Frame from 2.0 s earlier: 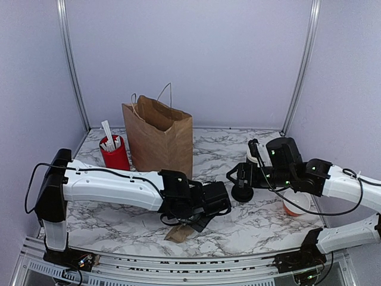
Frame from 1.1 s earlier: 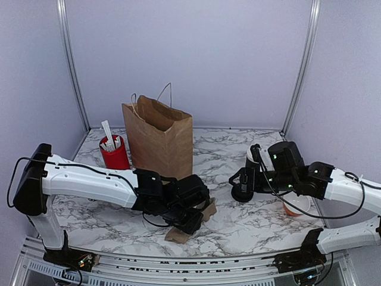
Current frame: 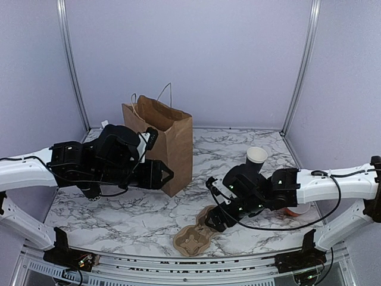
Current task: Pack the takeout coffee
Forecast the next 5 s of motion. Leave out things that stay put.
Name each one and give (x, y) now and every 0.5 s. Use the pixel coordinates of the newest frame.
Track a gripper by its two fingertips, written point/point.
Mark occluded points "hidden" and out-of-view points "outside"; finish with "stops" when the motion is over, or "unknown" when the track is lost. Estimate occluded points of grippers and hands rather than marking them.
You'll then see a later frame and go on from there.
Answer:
brown paper bag: (160, 145) (160, 145) (160, 145) (160, 145) (160, 145) (160, 145) (160, 145) (160, 145) (164, 154) (185, 162) (198, 174)
cardboard cup carrier: (202, 231) (202, 231) (202, 231) (202, 231) (201, 230) (200, 219) (201, 206) (207, 194) (225, 153) (244, 105) (226, 94)
robot's left gripper: (161, 174)/(173, 175) (136, 158)/(147, 155) (129, 155)/(140, 151) (119, 147)/(129, 142) (107, 130)/(118, 122) (112, 110)/(125, 101) (125, 110)/(136, 102) (138, 97)/(138, 97) (160, 83)/(160, 83) (188, 94)/(188, 94) (188, 110)/(188, 110)
robot's right gripper: (206, 223)/(224, 210) (200, 234)/(215, 220) (196, 237)/(211, 224) (196, 238)/(210, 227) (196, 237)/(208, 229) (192, 224)/(203, 218) (198, 209)/(209, 205) (202, 198)/(212, 195) (217, 157)/(229, 155) (251, 101)/(262, 101) (216, 90)/(227, 88)

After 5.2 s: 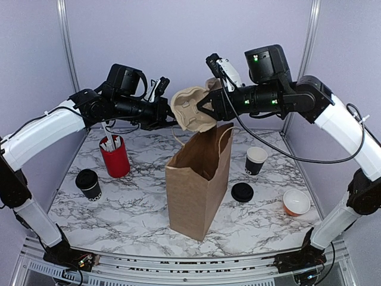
brown paper bag: (199, 181) (185, 179) (182, 180) (181, 181) (180, 182) (179, 183) stops
cardboard cup carrier: (201, 106) (195, 108) (190, 125) (191, 134) (188, 141) (184, 147) (180, 152) (178, 158) (180, 156) (178, 146) (178, 144)
robot's left gripper: (181, 121)/(181, 121) (175, 109)/(175, 109) (174, 108)/(174, 108) (173, 108)/(173, 108) (174, 109)/(174, 109) (167, 112)/(167, 112) (156, 113)/(156, 113) (166, 117)/(166, 117) (170, 117)/(170, 117) (177, 118)/(177, 118) (176, 115)/(176, 115)
robot's right gripper: (198, 107)/(208, 103) (192, 110)/(198, 106) (187, 129)/(193, 125) (190, 136)/(196, 131) (185, 146)/(191, 140) (185, 150)/(191, 144) (184, 156)/(189, 150) (177, 161)/(183, 154) (179, 152)/(186, 146) (176, 142)/(183, 134) (175, 141)/(181, 134)

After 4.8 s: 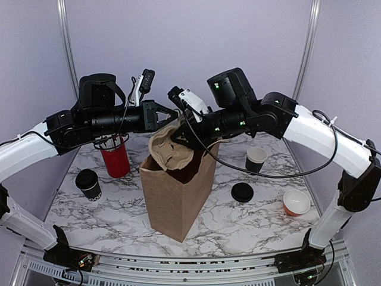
brown paper bag: (178, 185) (178, 184) (180, 183) (182, 182) (183, 182) (185, 182) stops
cardboard cup carrier: (177, 143) (180, 146) (183, 150) (186, 157) (186, 165) (187, 167) (187, 170) (188, 175) hidden hidden hidden
robot's left gripper: (177, 115)/(177, 115) (174, 114)/(174, 114) (170, 111)/(170, 111) (167, 110)/(167, 110) (171, 113)/(171, 113) (170, 114)/(170, 114) (170, 114)/(170, 114) (171, 114)/(171, 114) (171, 114)/(171, 114) (168, 115)/(168, 115) (167, 114)/(167, 114)
robot's right gripper: (173, 138)/(180, 131) (178, 142)/(183, 137) (183, 153)/(187, 148) (186, 161)/(189, 157) (181, 168)/(185, 163) (184, 166)/(188, 162) (183, 171)/(188, 166) (182, 172)/(188, 166) (178, 170)/(190, 159) (177, 169)/(190, 157) (176, 158)/(192, 143)

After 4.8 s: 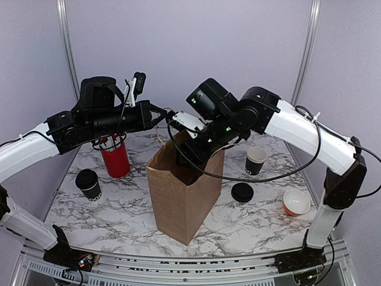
robot's left gripper: (166, 114)/(166, 114) (168, 116)/(168, 116) (167, 117)/(171, 116) (150, 108)/(168, 103) (117, 115)/(135, 108) (86, 150)/(109, 141) (72, 170)/(96, 162) (72, 176)/(95, 168) (74, 182)/(96, 176) (73, 180)/(94, 173) (75, 179)/(94, 174)
robot's right gripper: (178, 164)/(192, 150) (172, 140)/(192, 126) (196, 97)/(221, 92) (220, 97)/(247, 96) (231, 109)/(257, 110) (234, 116)/(260, 117) (236, 122)/(260, 123) (239, 121)/(263, 123) (242, 124)/(265, 127) stops

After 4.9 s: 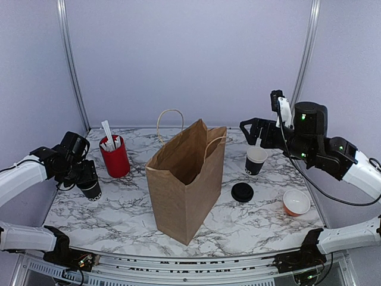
brown paper bag: (186, 182) (186, 182) (186, 182) (186, 182) (186, 182) (186, 182) (186, 182) (181, 181) (179, 179) (184, 176) (184, 167)
black lidded coffee cup: (89, 185) (89, 185) (92, 185) (104, 194) (116, 203) (128, 212) (130, 213) (134, 223) (145, 234) (163, 241) (168, 225)
robot's left gripper: (75, 179)/(94, 174) (77, 179)/(94, 175) (80, 179)/(97, 176) (89, 183)/(106, 182) (109, 198)/(126, 202) (115, 201)/(132, 207) (115, 200)/(132, 205) (122, 210)/(136, 220) (131, 221)/(143, 236) (152, 226)/(165, 240) (154, 214)/(172, 223)
robot's right gripper: (242, 124)/(265, 126) (242, 124)/(265, 127) (241, 124)/(264, 127) (236, 127)/(260, 129) (235, 128)/(257, 131) (244, 181)/(253, 183) (226, 203)/(227, 203) (212, 199)/(213, 200) (197, 188)/(198, 188) (196, 182)/(197, 182) (199, 176)/(200, 176)

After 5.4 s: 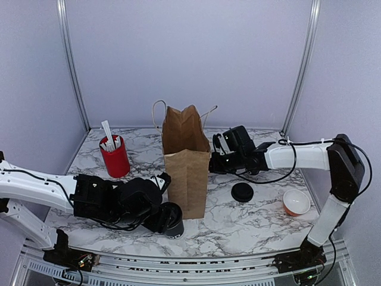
black lidded coffee cup: (171, 220) (199, 234) (232, 232) (238, 229) (241, 227) stops
robot's left gripper: (157, 210)/(175, 218) (187, 222)/(206, 233) (230, 220)/(248, 232) (232, 211)/(253, 226) (237, 201)/(262, 218) (209, 146)/(243, 161) (131, 117)/(158, 115) (110, 118)/(132, 108) (112, 124)/(133, 113) (112, 126)/(133, 116) (112, 127)/(134, 116)
robot's right gripper: (207, 167)/(208, 167) (235, 160)/(236, 160) (276, 145)/(279, 145) (277, 145)/(284, 146) (274, 147)/(286, 147) (262, 153)/(283, 153) (250, 172)/(272, 172) (244, 204)/(268, 199) (235, 218)/(256, 209) (234, 225)/(254, 214) (233, 227)/(253, 215)

